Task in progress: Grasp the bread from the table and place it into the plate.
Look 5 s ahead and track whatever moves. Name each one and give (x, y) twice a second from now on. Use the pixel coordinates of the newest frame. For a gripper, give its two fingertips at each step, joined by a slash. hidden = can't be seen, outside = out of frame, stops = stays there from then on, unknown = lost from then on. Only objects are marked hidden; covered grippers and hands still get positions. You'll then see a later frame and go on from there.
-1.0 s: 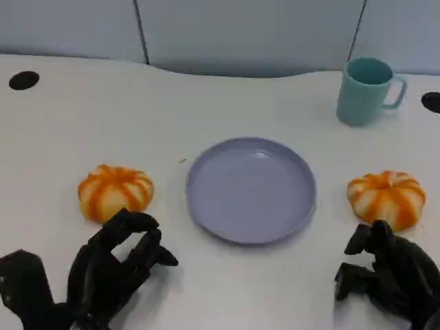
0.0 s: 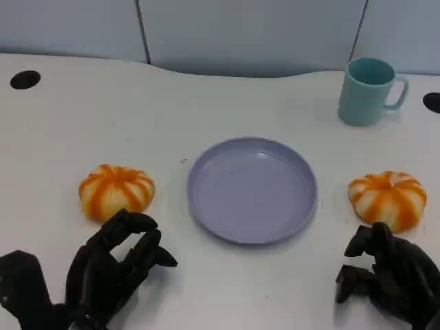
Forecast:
orange striped bread roll: (116, 193) (116, 193) (116, 193) (116, 193) (116, 193) (117, 193) (118, 190) (120, 188) (121, 184) (123, 178) (138, 166)
left black gripper: (176, 264)/(159, 232) (168, 250)/(155, 222) (147, 232)/(152, 185) (125, 231)/(150, 155) (115, 223)/(141, 159) (107, 217)/(134, 162) (109, 214)/(136, 164) (111, 211)/(138, 165) (114, 207)/(139, 165) (121, 203)/(139, 161) (135, 193)/(151, 150)
right black gripper: (338, 301)/(346, 254) (336, 299)/(345, 253) (333, 295)/(342, 249) (332, 294)/(341, 248) (333, 296)/(343, 250) (335, 298)/(344, 252) (336, 301)/(345, 255) (338, 304)/(346, 257) (340, 307)/(347, 260) stops

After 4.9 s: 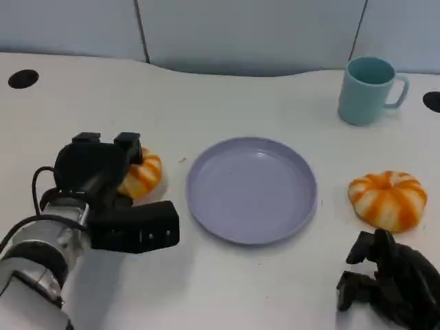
orange striped bread roll: (125, 173) (188, 135) (217, 149) (239, 177) (252, 196) (251, 202) (250, 207) stops
left black gripper: (126, 200)/(140, 157) (171, 164)/(195, 118) (197, 173)/(228, 133) (218, 193)/(256, 161) (232, 203)/(264, 170) (237, 200)/(244, 153) (235, 189)/(226, 137) (222, 170)/(199, 166) (194, 239)/(167, 215) (175, 263)/(147, 230) (174, 266)/(149, 229)
right black gripper: (341, 309)/(348, 262) (340, 308)/(347, 261) (340, 309)/(347, 261) (339, 310)/(346, 262) (338, 310)/(346, 262) (337, 311)/(345, 263) (337, 312)/(344, 264) (336, 310)/(343, 262) (331, 312)/(339, 264) (333, 313)/(342, 266) (338, 307)/(346, 261)

